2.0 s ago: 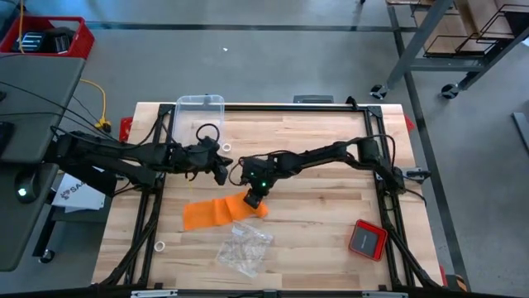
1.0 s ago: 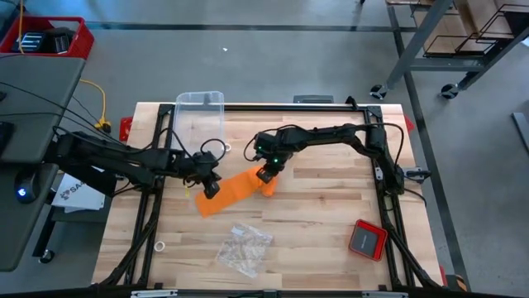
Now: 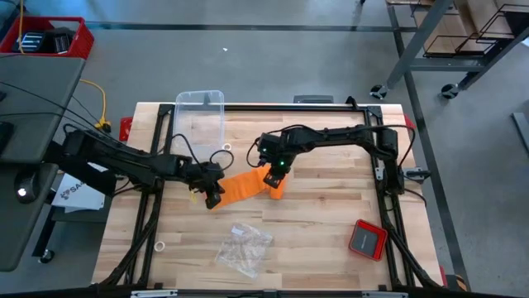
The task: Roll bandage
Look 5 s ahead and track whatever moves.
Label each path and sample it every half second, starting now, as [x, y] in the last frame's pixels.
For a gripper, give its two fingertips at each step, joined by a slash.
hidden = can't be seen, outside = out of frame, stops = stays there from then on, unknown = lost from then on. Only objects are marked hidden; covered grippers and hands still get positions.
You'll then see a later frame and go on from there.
robot's left gripper: [224, 192]/[224, 192] [217, 204]/[217, 204] [211, 206]/[211, 206] [211, 207]/[211, 207] [210, 206]/[210, 206] [213, 206]/[213, 206] [228, 198]/[228, 198] [246, 196]/[246, 196] [250, 199]/[250, 199] stops
robot's right gripper: [274, 180]/[274, 180] [272, 187]/[272, 187] [279, 198]/[279, 198] [281, 190]/[281, 190] [301, 180]/[301, 180] [306, 194]/[306, 194] [301, 198]/[301, 198] [295, 202]/[295, 202] [300, 197]/[301, 197] [288, 195]/[296, 193] [284, 201]/[292, 200]

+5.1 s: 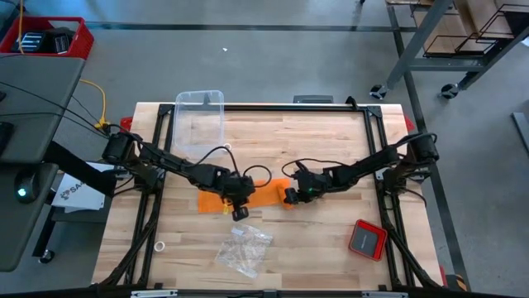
orange bandage: [247, 195] [248, 195] [257, 192] [264, 186] [267, 184] [268, 188] [269, 193] [268, 197] stops
robot's left gripper: [248, 202]/[248, 202] [236, 205]/[236, 205] [234, 207]/[234, 207] [249, 202]/[249, 202] [255, 188]/[255, 188] [265, 195]/[265, 195] [261, 209]/[261, 209] [264, 208]/[264, 208] [266, 206]/[266, 206] [250, 209]/[250, 209] [250, 210]/[250, 210]
robot's right gripper: [284, 201]/[291, 199] [288, 198]/[289, 198] [300, 198]/[300, 198] [303, 185]/[304, 185] [302, 187]/[303, 187] [304, 189]/[305, 188] [310, 188]/[311, 188] [306, 193]/[307, 193] [305, 200]/[306, 199] [303, 194]/[304, 194] [300, 196]/[309, 194]

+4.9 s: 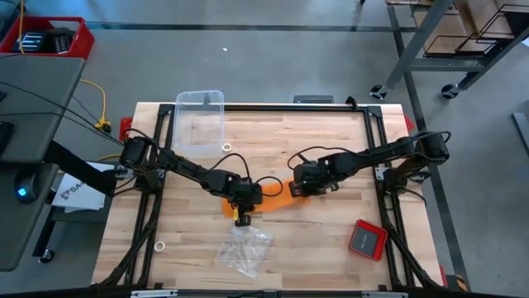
orange bandage: [266, 199] [268, 199] [268, 199] [268, 199] [270, 199] [273, 199] [276, 199] [257, 200] [253, 200] [248, 200] [243, 200]
robot's left gripper: [250, 210]/[250, 210] [250, 210]/[250, 210] [252, 209]/[252, 209] [252, 209]/[252, 209] [246, 209]/[246, 209] [240, 211]/[240, 211] [232, 206]/[232, 206] [230, 205]/[230, 205] [232, 204]/[232, 204] [232, 203]/[232, 203] [211, 203]/[211, 203]
robot's right gripper: [301, 195]/[307, 193] [294, 197]/[301, 195] [293, 201]/[293, 201] [296, 195]/[296, 195] [305, 193]/[305, 193] [316, 190]/[316, 190] [324, 186]/[324, 186] [313, 181]/[313, 181] [275, 205]/[275, 205] [268, 209]/[268, 209] [285, 209]/[285, 209]

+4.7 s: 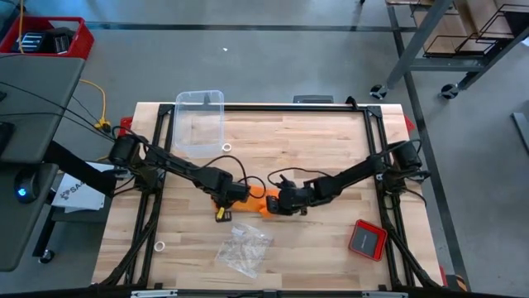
orange bandage: [246, 200] [241, 200] [237, 200] [234, 200] [232, 200] [231, 200] [231, 200] [228, 200] [224, 200] stops
robot's left gripper: [226, 202]/[226, 202] [207, 204]/[207, 204] [202, 200]/[202, 200] [199, 202]/[199, 202] [195, 209]/[195, 209] [195, 211]/[195, 211] [195, 211]/[195, 211] [187, 213]/[187, 213] [182, 221]/[182, 221] [181, 231]/[181, 231] [201, 217]/[201, 217]
robot's right gripper: [273, 211]/[273, 211] [292, 204]/[292, 204] [264, 202]/[264, 202] [263, 206]/[263, 206] [263, 201]/[263, 201] [282, 206]/[282, 206] [276, 213]/[276, 213] [264, 206]/[264, 206] [241, 200]/[241, 200] [261, 204]/[261, 204] [265, 211]/[265, 211]

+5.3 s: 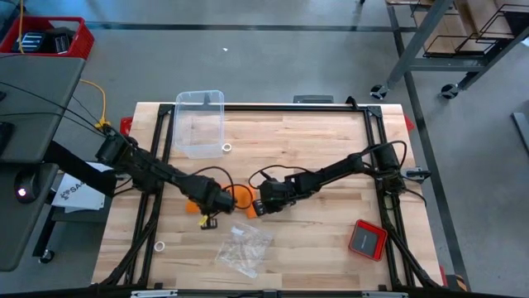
robot's left gripper: [211, 208]/[211, 208] [230, 209]/[230, 209] [222, 207]/[222, 207] [238, 206]/[238, 206] [245, 206]/[245, 206] [245, 200]/[245, 200] [239, 200]/[239, 200] [227, 187]/[227, 187] [212, 190]/[212, 190] [206, 194]/[206, 194] [203, 202]/[203, 202]
robot's right gripper: [263, 211]/[263, 211] [257, 205]/[257, 205] [258, 205]/[258, 205] [260, 207]/[260, 207] [258, 206]/[258, 206] [249, 205]/[249, 205] [248, 201]/[248, 201] [246, 198]/[246, 198] [237, 199]/[237, 199] [250, 201]/[250, 201] [265, 194]/[265, 194]

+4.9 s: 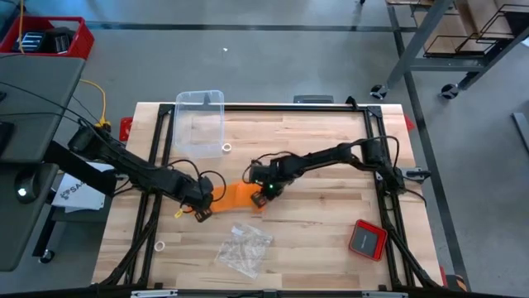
orange bandage: [226, 199] [220, 199] [219, 200] [219, 200] [220, 201] [221, 201] [227, 200] [239, 199] [247, 193] stops
robot's left gripper: [204, 202]/[204, 202] [202, 202]/[202, 202] [193, 206]/[193, 206] [199, 204]/[199, 204] [217, 198]/[217, 198] [218, 165]/[218, 165] [217, 155]/[217, 155] [217, 155]/[217, 155] [218, 156]/[218, 156] [217, 153]/[217, 153] [217, 148]/[217, 148]
robot's right gripper: [267, 197]/[267, 197] [244, 195]/[244, 195] [235, 199]/[235, 199] [235, 197]/[235, 197] [226, 194]/[226, 194] [218, 200]/[218, 200] [235, 200]/[235, 200] [255, 195]/[255, 195] [264, 190]/[264, 190] [267, 184]/[267, 184] [253, 193]/[253, 193]

